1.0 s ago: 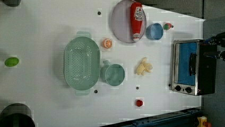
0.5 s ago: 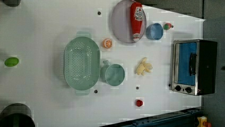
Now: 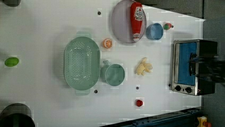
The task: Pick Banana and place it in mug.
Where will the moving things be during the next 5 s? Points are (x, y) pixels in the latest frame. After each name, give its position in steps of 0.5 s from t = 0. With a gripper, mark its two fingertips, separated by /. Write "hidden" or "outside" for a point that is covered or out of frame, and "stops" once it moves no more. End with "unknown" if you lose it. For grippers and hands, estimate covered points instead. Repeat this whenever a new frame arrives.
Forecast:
peeled yellow toy banana: (144, 67) (144, 67) (144, 67) (143, 67) (151, 70) (179, 69) (179, 66) (138, 79) (118, 78) (114, 74) (113, 72)
black robot gripper: (190, 61)/(197, 76) (148, 66)/(158, 76) (143, 65)/(151, 72) (139, 66)/(145, 70) (148, 69)/(152, 72) (175, 67)/(180, 70) (174, 65)/(179, 68) (134, 77)/(139, 80) (116, 76)/(122, 81) (114, 72)/(124, 83) (134, 68)/(144, 82)

